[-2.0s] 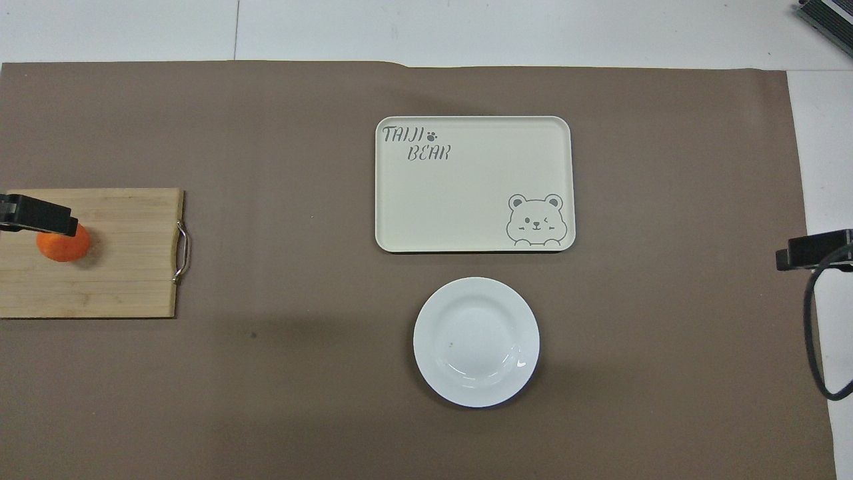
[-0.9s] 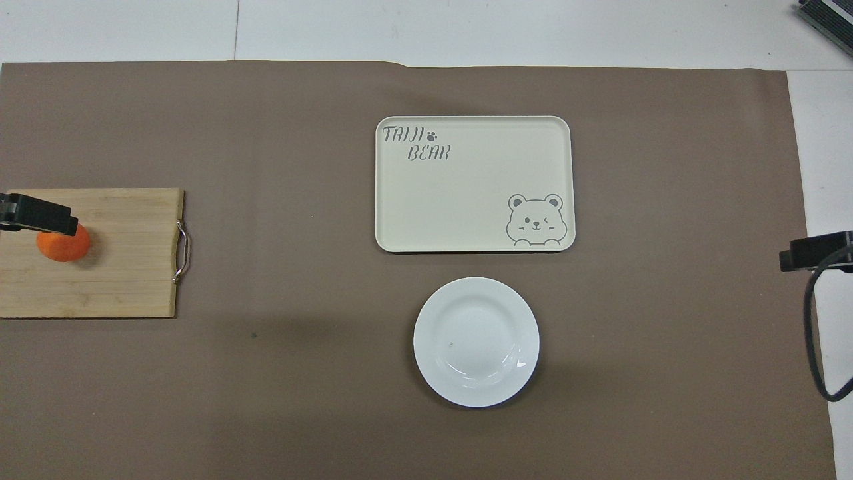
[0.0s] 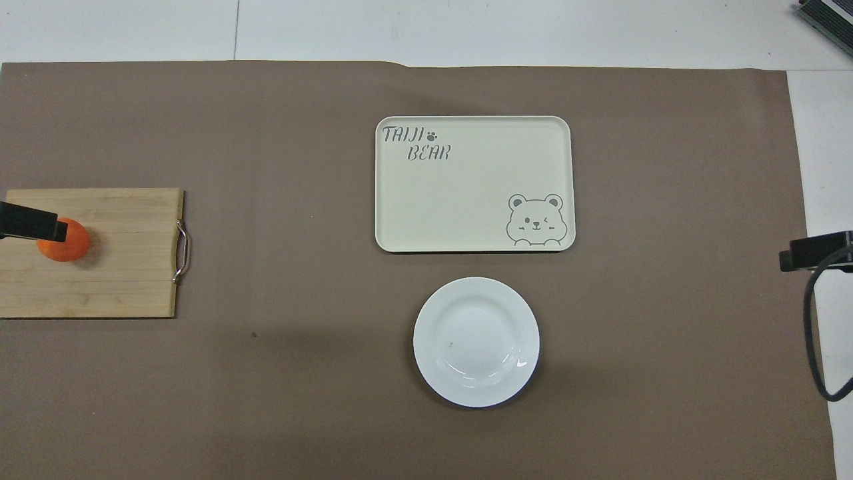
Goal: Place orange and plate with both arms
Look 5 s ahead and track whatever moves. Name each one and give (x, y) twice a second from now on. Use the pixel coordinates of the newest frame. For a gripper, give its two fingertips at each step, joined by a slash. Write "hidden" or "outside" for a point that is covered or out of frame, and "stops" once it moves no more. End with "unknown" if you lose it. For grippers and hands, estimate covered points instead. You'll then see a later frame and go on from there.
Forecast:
orange: (64, 240) (64, 240) (64, 240) (64, 240) (64, 240) (64, 240) (64, 240) (64, 240) (64, 239) (76, 235) (235, 244)
robot's left gripper: (57, 234)/outside (54, 243)/outside (55, 245)/outside (57, 246)/outside (58, 243)/outside (49, 249)/outside (71, 238)/(18, 245) (84, 233)/(32, 239) (80, 234)/(36, 237) (123, 221)/(79, 218) (253, 242)/(210, 224)

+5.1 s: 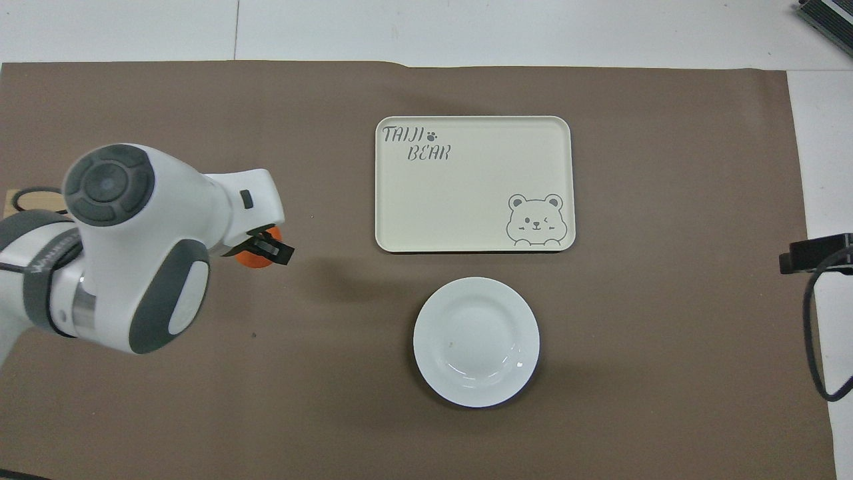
orange: (256, 245) (408, 285) (450, 309) (473, 330) (487, 339) (496, 340) (496, 329) stops
robot's left gripper: (273, 247)/(232, 226) (410, 278)/(371, 257) (477, 314)/(436, 303) (497, 335)/(456, 326) (499, 333)/(451, 323) (462, 293)/(411, 290) (366, 245)/(314, 244) (241, 215)/(187, 206) (172, 207)/(106, 199) (148, 205)/(77, 200) (151, 214)/(80, 210)
robot's right gripper: outside/(780, 263) outside/(780, 264) outside/(781, 264) outside/(781, 264) outside/(778, 264) (782, 279)/(721, 273) (670, 292)/(626, 295) (609, 325)/(570, 334) (572, 343)/(537, 352) (551, 349)/(519, 356) (535, 353)/(516, 357)

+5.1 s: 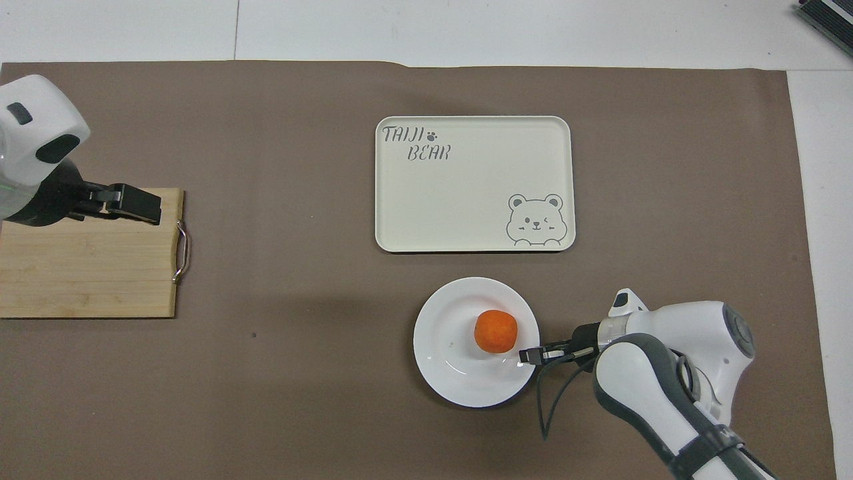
orange: (496, 331) (487, 332) (460, 332) (431, 303) (438, 231) (451, 160) (448, 152) (445, 158) (443, 178) stops
white round plate: (476, 341) (473, 341) (470, 339) (466, 310) (468, 241) (479, 172) (474, 164) (472, 170) (468, 188) stops
robot's right gripper: (533, 354)/(518, 357) (524, 346)/(518, 347) (521, 336)/(519, 336) (520, 310)/(518, 310) (521, 251)/(520, 250) (526, 189)/(525, 188) (521, 182)/(520, 181) (514, 201)/(513, 200) (521, 207)/(514, 202) (576, 190)/(544, 180) (637, 174)/(590, 169)

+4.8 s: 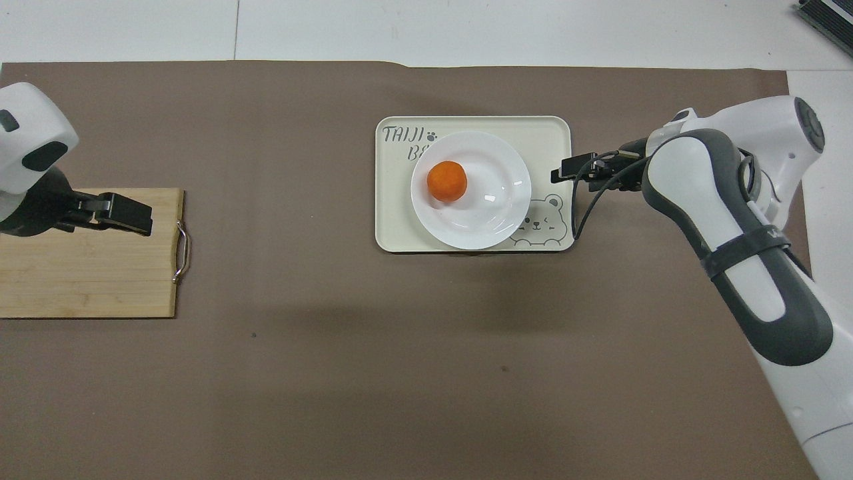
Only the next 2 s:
robot's right gripper: (618, 172)/(574, 166) (695, 194)/(641, 185) (802, 226)/(736, 216) outside/(800, 242) outside/(790, 251)

